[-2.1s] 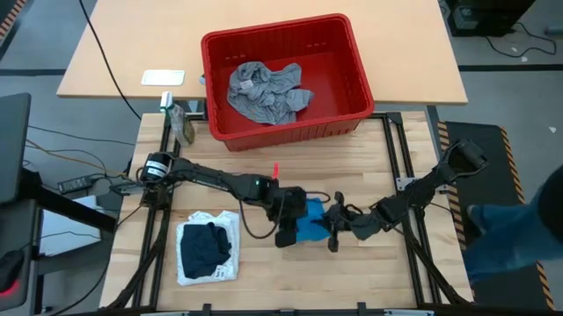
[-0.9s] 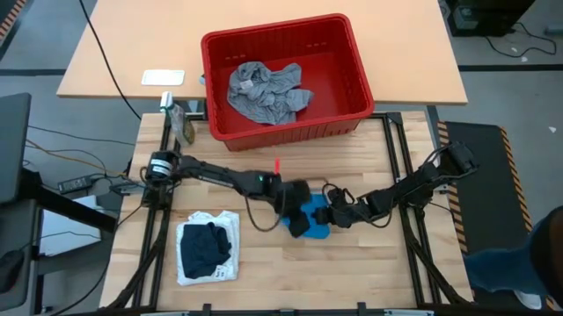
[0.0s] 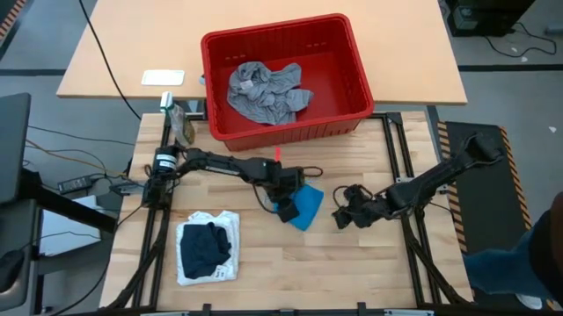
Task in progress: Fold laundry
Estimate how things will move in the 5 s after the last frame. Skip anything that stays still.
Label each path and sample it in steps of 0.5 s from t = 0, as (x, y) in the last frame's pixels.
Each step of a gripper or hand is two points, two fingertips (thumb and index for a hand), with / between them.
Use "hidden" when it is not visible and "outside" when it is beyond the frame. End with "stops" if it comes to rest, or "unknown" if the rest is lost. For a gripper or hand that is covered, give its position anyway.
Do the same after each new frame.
robot's left gripper: (286, 204)/(289, 210) (293, 180)/(294, 188) (284, 188)/(283, 196) (272, 177)/(273, 184) (281, 165)/(282, 171) (282, 156)/(282, 156) (281, 164)/(281, 164) (269, 155)/(269, 155) (272, 183)/(272, 183) (261, 204)/(262, 204) (271, 208)/(274, 210)
robot's right gripper: (332, 215)/(337, 213) (339, 207)/(344, 207) (337, 220)/(340, 220) (338, 213)/(340, 213) (332, 208)/(334, 207) (329, 209)/(331, 208) (315, 224)/(315, 223) (318, 219)/(318, 219) (320, 222)/(320, 221) (311, 217)/(311, 217) (308, 198)/(308, 198)

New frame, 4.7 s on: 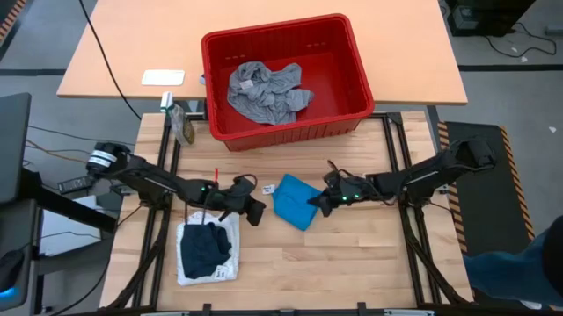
blue garment: (298, 202) (299, 201) (300, 200) (299, 200) (297, 201) (295, 201) (290, 204) (285, 207) (277, 213) (267, 214) (270, 204)
robot's left gripper: (265, 205)/(266, 206) (274, 206)/(279, 209) (279, 206)/(285, 211) (282, 208)/(287, 214) (281, 204)/(287, 207) (279, 202)/(284, 205) (282, 202)/(283, 202) (278, 205)/(278, 205) (262, 219)/(262, 220) (247, 230)/(247, 230) (249, 206)/(253, 213)
robot's right gripper: (307, 201)/(307, 201) (308, 198)/(309, 198) (306, 186)/(307, 185) (313, 192)/(315, 191) (312, 196)/(325, 189) (299, 201)/(306, 199) (300, 199)/(301, 199) (294, 203)/(295, 203) (282, 204)/(283, 204) (274, 208)/(275, 207) (278, 193)/(279, 191)

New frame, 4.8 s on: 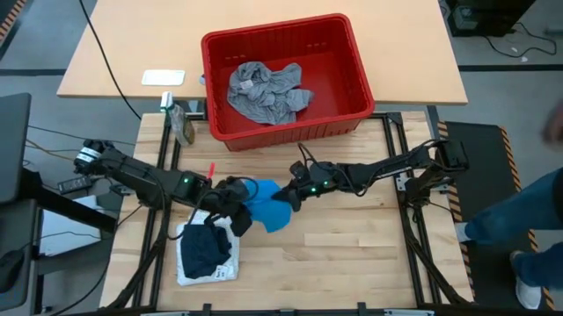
blue garment: (265, 205) (277, 203) (286, 199) (287, 189) (287, 189) (284, 206) (281, 211) (282, 198) (290, 193) (291, 215) (289, 213)
robot's left gripper: (249, 211)/(251, 214) (254, 197)/(259, 210) (276, 189)/(276, 205) (280, 177)/(282, 192) (286, 173)/(286, 175) (285, 200)/(285, 201) (280, 215)/(280, 215) (282, 191)/(282, 192) (285, 176)/(285, 179) (282, 240)/(282, 240) (276, 226)/(276, 226)
robot's right gripper: (272, 197)/(273, 196) (291, 184)/(292, 182) (292, 190)/(293, 187) (292, 177)/(293, 174) (291, 170)/(292, 167) (294, 190)/(300, 178) (292, 215)/(297, 197) (290, 197)/(291, 195) (305, 172)/(306, 171) (307, 240)/(308, 239) (301, 225)/(302, 225)

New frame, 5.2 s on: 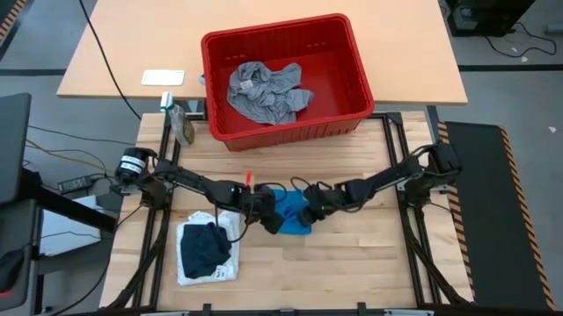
blue garment: (289, 212) (287, 207) (286, 205) (287, 206) (294, 206) (290, 204) (276, 203) (222, 217) (207, 237) (207, 243) (205, 245)
robot's left gripper: (272, 218)/(274, 219) (267, 207)/(277, 211) (258, 196)/(272, 200) (262, 200)/(275, 207) (275, 207)/(283, 212) (293, 212)/(293, 212) (265, 203)/(265, 204) (205, 221)/(206, 222) (186, 236)/(186, 236) (187, 244)/(191, 250) (188, 237)/(194, 247)
robot's right gripper: (301, 220)/(301, 219) (294, 211)/(299, 209) (299, 201)/(308, 196) (301, 207)/(309, 202) (300, 205)/(307, 201) (306, 209)/(307, 208) (279, 206)/(280, 206) (225, 211)/(226, 211) (208, 237)/(209, 236) (213, 248)/(218, 242) (208, 249)/(216, 239)

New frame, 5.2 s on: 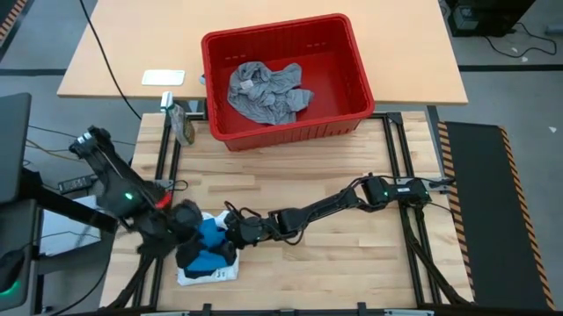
hand on the left: outside outside outside outside outside outside outside outside (251, 285)/(230, 268) (254, 276)/(236, 259) (254, 271)/(241, 256)
hand on the right: outside outside outside outside outside outside outside (299, 269)/(317, 251) (308, 271)/(328, 253) (316, 273)/(337, 255) (323, 273)/(342, 256)
robot's left gripper: (204, 238)/(207, 247) (206, 245)/(208, 250) (208, 249)/(209, 255) (205, 250)/(206, 256) (206, 234)/(206, 240) (215, 176)/(217, 180) (231, 124)/(234, 125) (246, 92)/(250, 93) (255, 71)/(265, 75) (258, 71)/(268, 75) (255, 86)/(265, 91)
robot's right gripper: (208, 249)/(214, 239) (212, 246)/(217, 235) (209, 243)/(209, 236) (215, 242)/(215, 241) (215, 218)/(216, 211) (246, 123)/(252, 116) (270, 81)/(276, 76) (274, 75)/(281, 70) (279, 71)/(285, 68) (289, 61)/(298, 58) (294, 65)/(303, 59)

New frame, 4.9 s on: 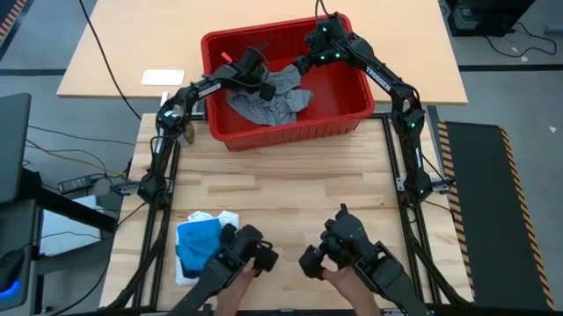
grey shirt: (268, 94) (266, 97) (270, 91) (266, 100) (265, 123) (291, 150) (322, 168) (330, 167) (331, 169) (322, 167) (299, 173)
robot's left gripper: (257, 87)/(267, 91) (257, 92)/(258, 92) (258, 57)/(258, 57) (249, 64)/(250, 64) (262, 105)/(262, 105) (277, 132)/(277, 134) (299, 187)/(299, 189) (314, 210)/(320, 219) (320, 199)/(336, 204) (332, 179)/(332, 179) (275, 180)/(275, 180)
robot's right gripper: (293, 65)/(302, 60) (296, 64)/(304, 59) (294, 76)/(298, 73) (291, 91)/(294, 83) (281, 127)/(283, 122) (336, 157)/(336, 156) (410, 177)/(410, 177) (399, 162)/(399, 161) (397, 154)/(397, 154) (399, 163)/(399, 163) (386, 184)/(385, 184)

